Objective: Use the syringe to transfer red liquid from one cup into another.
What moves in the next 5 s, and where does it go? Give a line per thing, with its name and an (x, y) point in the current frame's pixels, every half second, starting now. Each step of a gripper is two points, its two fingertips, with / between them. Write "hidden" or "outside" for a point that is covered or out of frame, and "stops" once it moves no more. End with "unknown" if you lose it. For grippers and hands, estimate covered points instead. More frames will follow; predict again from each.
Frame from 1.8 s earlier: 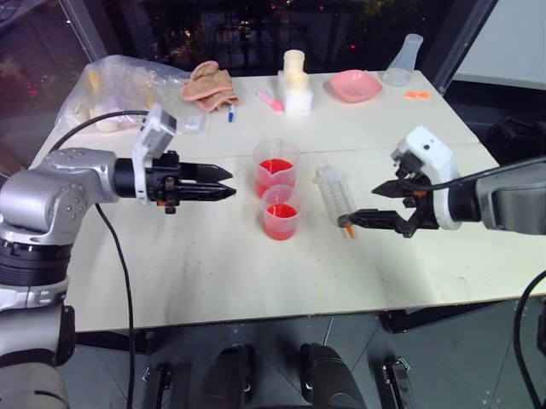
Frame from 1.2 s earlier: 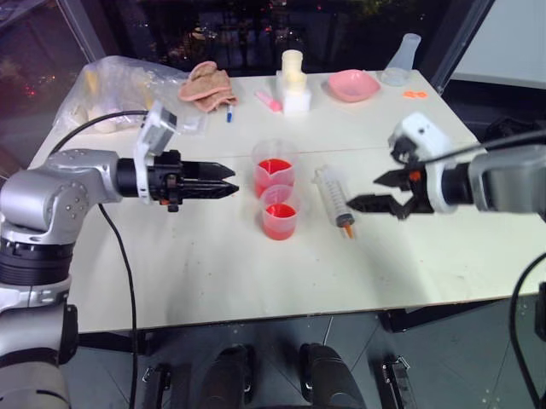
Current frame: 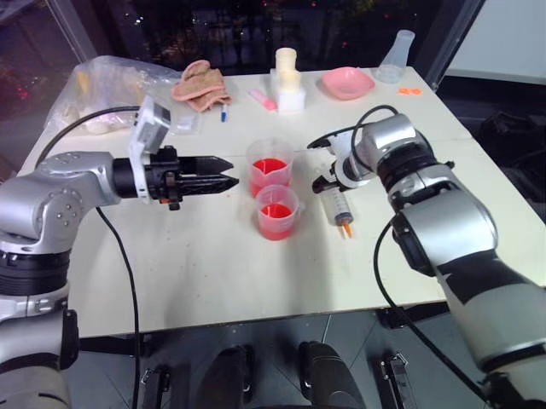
clear syringe with orange tip: (334, 198) (332, 195) (337, 135) (311, 51) (275, 82) (273, 116) (260, 131) (259, 134) (257, 138) stops
left gripper: (234, 165)/(239, 181) (232, 164)/(238, 180) (228, 137)/(235, 150) (221, 81)/(229, 90) (227, 66)/(235, 76) (243, 76)/(252, 85) (251, 82)/(260, 91) (252, 87)/(264, 98) (259, 98)/(270, 108) (258, 103)/(264, 107) (260, 101)/(265, 104)
right gripper: (345, 177)/(317, 187) (338, 179)/(317, 186) (343, 121)/(325, 126) (322, 32)/(297, 34) (289, 62)/(260, 64) (285, 96)/(258, 100) (270, 112)/(244, 118) (270, 114)/(244, 121) (267, 120)/(242, 127) stops

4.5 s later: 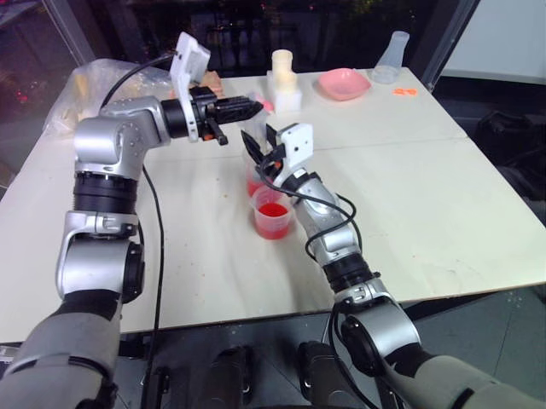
clear syringe with orange tip: (255, 140) (256, 138) (257, 136) (257, 134) (257, 132) (257, 129) (256, 128) (255, 126) (257, 116) (265, 91) (287, 70)
left gripper: (258, 103)/(264, 107) (260, 101)/(265, 104) (262, 97)/(267, 101) (262, 92)/(267, 96) (261, 87)/(267, 91) (261, 82)/(266, 86) (261, 79)/(269, 85) (260, 75)/(271, 85) (245, 78)/(256, 88) (223, 81)/(234, 89) (230, 78)/(240, 85)
right gripper: (266, 124)/(241, 130) (268, 123)/(242, 129) (269, 121)/(243, 127) (269, 122)/(243, 127) (269, 123)/(243, 128) (269, 124)/(244, 129) (268, 125)/(244, 130) (267, 123)/(242, 129) (270, 113)/(244, 120) (277, 88)/(249, 94) (304, 60)/(268, 63)

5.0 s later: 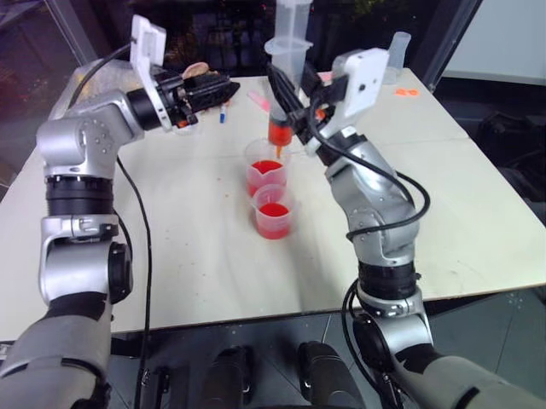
clear syringe with orange tip: (287, 70) (277, 120) (276, 124) (275, 128) (275, 132) (277, 134) (278, 135) (275, 137) (272, 137) (270, 140) (269, 146)
left gripper: (230, 78)/(240, 85) (257, 52)/(268, 59) (254, 46)/(268, 53) (257, 56)/(269, 66) (260, 65)/(269, 80) (267, 67)/(277, 81) (274, 71)/(283, 79) (275, 75)/(282, 81) (274, 78)/(280, 84) (274, 86)/(279, 91) (273, 93)/(278, 98)
right gripper: (304, 60)/(268, 63) (293, 118)/(260, 124) (290, 122)/(258, 129) (289, 125)/(258, 132) (289, 128)/(258, 135) (291, 128)/(260, 136) (292, 128)/(261, 136) (288, 129)/(258, 137) (285, 127)/(254, 135) stops

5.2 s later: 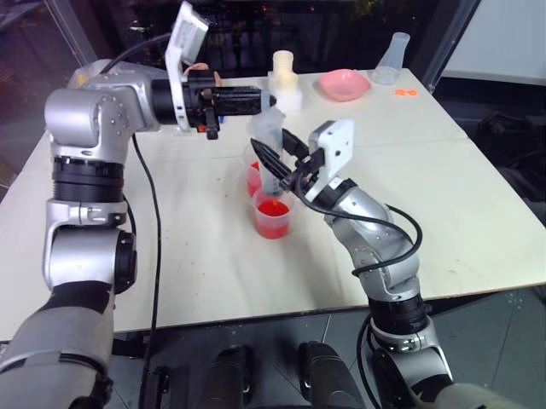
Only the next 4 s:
clear syringe with orange tip: (269, 148) (269, 147) (274, 130) (276, 108) (343, 135) (326, 181) (331, 188) (330, 191) (335, 193)
left gripper: (273, 96)/(277, 101) (269, 93)/(279, 106) (241, 90)/(249, 100) (235, 111)/(242, 118) (251, 125)/(257, 132) (235, 136)/(241, 145) (233, 158)/(238, 170) (233, 160)/(237, 172) (226, 161)/(230, 173)
right gripper: (282, 128)/(251, 138) (282, 129)/(250, 138) (288, 114)/(255, 122) (290, 90)/(257, 99) (347, 112)/(328, 118) (329, 164)/(311, 170) (335, 171)/(314, 178) (347, 163)/(314, 173) (364, 128)/(333, 137)

